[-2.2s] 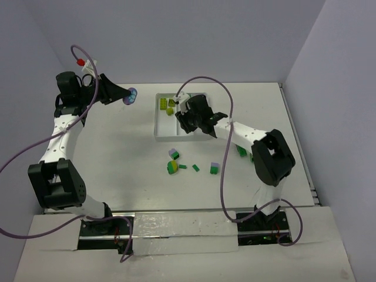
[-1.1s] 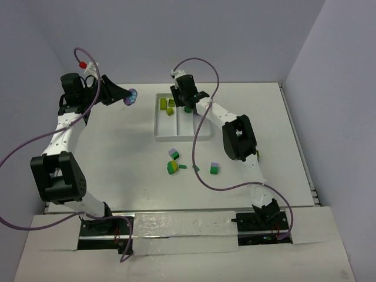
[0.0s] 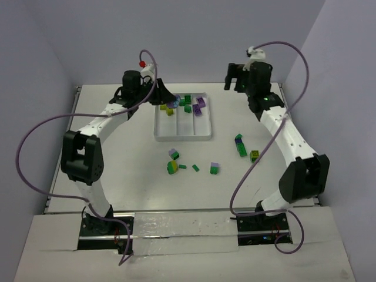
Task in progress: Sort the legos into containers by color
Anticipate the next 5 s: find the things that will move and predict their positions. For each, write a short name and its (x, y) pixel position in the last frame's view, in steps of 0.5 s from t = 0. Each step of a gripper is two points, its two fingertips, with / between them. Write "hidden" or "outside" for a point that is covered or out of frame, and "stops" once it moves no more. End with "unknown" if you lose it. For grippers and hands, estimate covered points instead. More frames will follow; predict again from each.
purple lego with blue flower print: (173, 102) (197, 105) (201, 106) (203, 108) stops
green sloped lego: (254, 158) (254, 158) (254, 158) (254, 158) (254, 158) (254, 158) (254, 158) (253, 159) (252, 160) (251, 160) (247, 152)
robot's left gripper: (172, 98)/(176, 98) (192, 103)/(198, 102) (196, 103)/(202, 101) (199, 108)/(204, 106) (199, 107)/(207, 104) (190, 99)/(206, 95) (148, 93)/(167, 93) (146, 112)/(164, 113) stops
robot's right gripper: (225, 80)/(245, 80) (242, 103)/(262, 105) (242, 103)/(261, 105) (242, 104)/(261, 106) (241, 104)/(260, 107) (241, 107)/(260, 108) (244, 146)/(260, 143) (245, 154)/(259, 152) (248, 155)/(262, 153) (247, 157)/(258, 156) (248, 158)/(254, 157)

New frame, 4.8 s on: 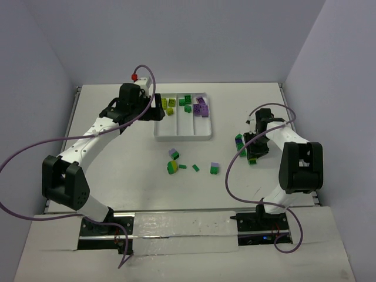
lime square lego: (252, 157) hidden (208, 130) (201, 136) (200, 136) (202, 134) (208, 124) (210, 121) (211, 119) (211, 119) hidden
green sloped lego: (252, 160) (239, 139) (204, 133) (197, 139) (196, 140) (189, 139) (179, 119) (179, 114) (181, 112) (180, 110) hidden
robot's left gripper: (147, 113)/(164, 114) (153, 117)/(165, 119) (181, 125)/(183, 131) (191, 132)/(192, 138) (195, 134)/(194, 137) (188, 135)/(189, 137) (174, 118)/(178, 119) (181, 109)/(185, 111) (178, 107)/(183, 108) (172, 99)/(187, 103) (109, 65)/(128, 62)
robot's right gripper: (248, 158)/(256, 158) (237, 139)/(243, 138) (206, 132)/(209, 129) (199, 138)/(200, 135) (197, 139)/(198, 136) (199, 137)/(200, 134) (206, 125)/(210, 123) (207, 123)/(211, 121) (208, 122)/(213, 120) (210, 121)/(214, 119) (185, 125)/(190, 121)

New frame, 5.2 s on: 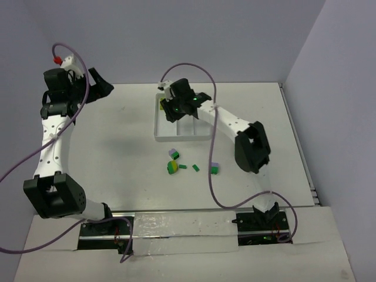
long green lego: hidden hidden hidden (239, 150) (239, 150) (239, 150) (239, 150) (240, 152) (222, 139) (207, 140) (194, 146)
dark purple flat lego: hidden hidden hidden (240, 145) hidden hidden hidden hidden (213, 129) (202, 134) (189, 139)
robot's left gripper: (97, 92)/(113, 86) (102, 103)/(116, 97) (103, 103)/(117, 97) (104, 105)/(120, 100) (105, 104)/(122, 100) (105, 105)/(122, 101) (105, 105)/(122, 101) (109, 106)/(125, 102) (140, 116)/(148, 116) (174, 123)/(175, 127) (182, 130)/(182, 135)
robot's right gripper: (167, 119)/(172, 115) (162, 122)/(167, 118) (157, 120)/(169, 111) (204, 110)/(219, 106) (228, 148)/(242, 147) (233, 148)/(245, 148) (234, 151)/(244, 151) (237, 152)/(243, 152) (220, 138)/(225, 137) (193, 148)/(194, 145) (189, 148)/(190, 145)

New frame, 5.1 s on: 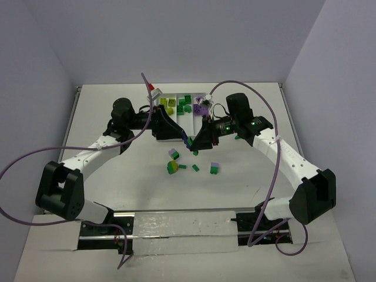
long green lego: (193, 146) (196, 144) (211, 133) (224, 124) (226, 122) (228, 119) (219, 117) (193, 115) (185, 114) (187, 119) (187, 119)
dark purple flat lego: (187, 140) (186, 141) (187, 139) (196, 111) (198, 115) (200, 120) stops
robot's left gripper: (183, 130)/(183, 135) (185, 132)/(185, 133) (183, 140)/(183, 141) (195, 103)/(199, 104) (195, 120)/(200, 121) (191, 113)/(204, 116) (148, 90)/(165, 90) (128, 102)/(145, 102) (127, 104)/(145, 104) (128, 108)/(145, 109) (129, 116)/(145, 117)
robot's right gripper: (189, 148)/(190, 146) (190, 147)/(191, 145) (208, 134)/(210, 132) (221, 124)/(226, 123) (223, 125)/(228, 123) (225, 124)/(231, 123) (207, 114)/(213, 113) (181, 117)/(187, 115) (179, 114)/(188, 112) (182, 119)/(197, 115) (210, 148)/(222, 144)

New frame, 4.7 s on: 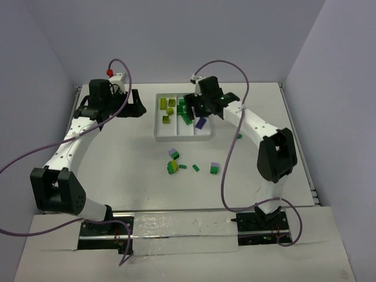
green square lego: (214, 170) (214, 170) (214, 170) (215, 170) (218, 166) (210, 133) (198, 120) (190, 124) (188, 126) (186, 129) (182, 130)
lavender square lego: (215, 165) (215, 165) (215, 165) (216, 165) (219, 161) (210, 128) (199, 114) (190, 119) (188, 121) (193, 113) (200, 103)
robot's left gripper: (129, 110)/(145, 110) (128, 116)/(145, 117) (126, 121)/(143, 122) (126, 122)/(143, 122) (126, 122)/(143, 122) (149, 126)/(158, 128) (179, 128)/(180, 130) (186, 128)/(186, 128) (188, 127)/(187, 127) (187, 134)/(186, 134) (181, 119)/(185, 120)
robot's right gripper: (188, 117)/(202, 113) (216, 157)/(226, 153) (210, 163)/(225, 161) (209, 166)/(223, 166) (215, 164)/(221, 164) (212, 130)/(218, 131) (194, 112)/(198, 112) (186, 118)/(189, 117) (185, 119)/(188, 118) (188, 114)/(191, 113) (199, 106)/(205, 105)

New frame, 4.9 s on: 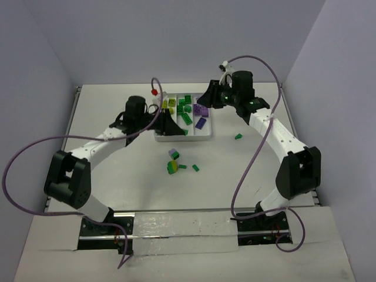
green square lego: (184, 132) (179, 124) (181, 126) (182, 130) stops
lavender square lego: (200, 103) hidden hidden (203, 128) (202, 132) (202, 132) (202, 132) (202, 132) (202, 132) hidden hidden
rounded green and yellow lego stack: (172, 167) (172, 167) (172, 167) (172, 167) (172, 167) (172, 167) (172, 167) (172, 167) (172, 167) (173, 164) (179, 153)
robot's left gripper: (181, 132)/(185, 132) (175, 126)/(180, 126) (177, 124)/(184, 125) (175, 120)/(187, 122) (160, 131)/(170, 140) (156, 157)/(162, 171) (162, 160)/(168, 175) (167, 161)/(173, 176) (170, 161)/(174, 173) (172, 161)/(175, 170) (178, 150)/(182, 160)
robot's right gripper: (198, 101)/(203, 101) (201, 116)/(207, 115) (200, 123)/(206, 121) (198, 127)/(208, 124) (197, 123)/(213, 118) (202, 124)/(220, 117) (203, 126)/(221, 120) (203, 130)/(220, 123) (203, 130)/(220, 123) (199, 139)/(214, 134) (188, 144)/(197, 145)

